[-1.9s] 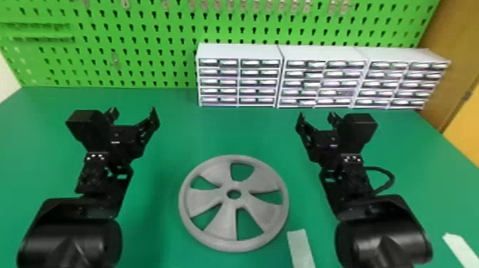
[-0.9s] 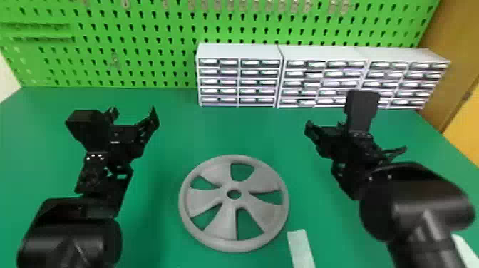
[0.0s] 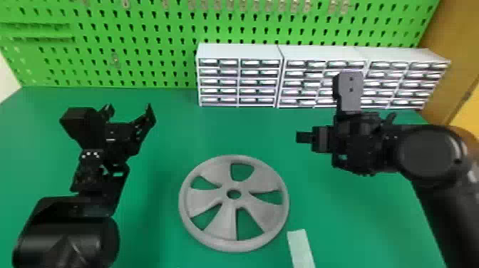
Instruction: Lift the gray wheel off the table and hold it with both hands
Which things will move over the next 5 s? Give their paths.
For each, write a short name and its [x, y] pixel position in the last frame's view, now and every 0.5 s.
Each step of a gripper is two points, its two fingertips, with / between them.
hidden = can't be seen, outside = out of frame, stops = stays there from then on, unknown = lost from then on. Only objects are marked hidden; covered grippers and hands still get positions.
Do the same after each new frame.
robot's left gripper: [117, 103]/[151, 103] [112, 100]/[147, 100] [112, 99]/[147, 100] [113, 98]/[148, 99] [114, 96]/[148, 97] stops
robot's right gripper: [301, 133]/[328, 134] [288, 153]/[313, 152] [280, 165]/[304, 164] [280, 171]/[304, 169] [277, 177]/[300, 176] [274, 185]/[298, 183] [270, 190]/[293, 187] [270, 193]/[292, 190] [271, 193]/[292, 190] [277, 193]/[287, 192] [282, 194]/[285, 193]

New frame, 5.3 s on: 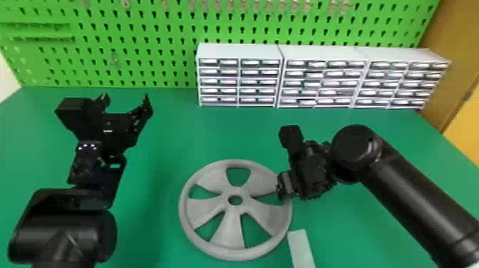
gray spoked wheel: [235, 209] [232, 193] [229, 177] [226, 158] [223, 134] [221, 109] [220, 93] [222, 86] [221, 78] [218, 72] [210, 76]
robot's left gripper: [112, 93]/[148, 93] [112, 93]/[148, 93] [112, 93]/[147, 93] [109, 92]/[145, 93] [109, 93]/[145, 93] [109, 92]/[145, 92] [113, 93]/[148, 93] [119, 94]/[155, 92] [127, 104]/[163, 100] [126, 108]/[161, 102] [127, 108]/[161, 103]
robot's right gripper: [282, 193]/[286, 193] [280, 190]/[284, 190] [275, 174]/[279, 173] [274, 142]/[278, 142] [273, 120]/[277, 120] [273, 99]/[278, 99] [273, 87]/[278, 86] [276, 84]/[281, 84] [278, 74]/[283, 75] [277, 72]/[282, 72] [270, 77]/[275, 78]

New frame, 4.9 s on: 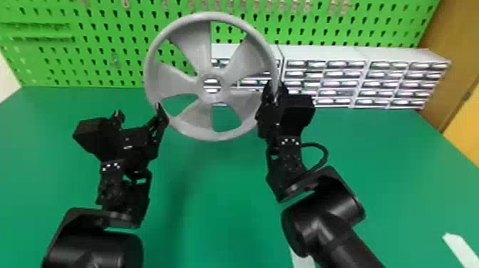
robot's left gripper: [126, 108]/[160, 102] [130, 110]/[163, 104] [137, 105]/[165, 101] [147, 104]/[164, 100] [148, 105]/[158, 103] [145, 102]/[153, 100] [142, 100]/[150, 98] [143, 99]/[150, 98] stops
robot's right gripper: [271, 77]/[276, 77] [266, 76]/[271, 76] [265, 76]/[271, 76] [266, 76]/[271, 76] [268, 75]/[274, 75] [268, 75]/[274, 75] [269, 78]/[274, 78] [269, 82]/[275, 82] [270, 82]/[275, 82] [269, 86]/[274, 86] [268, 88]/[273, 88]

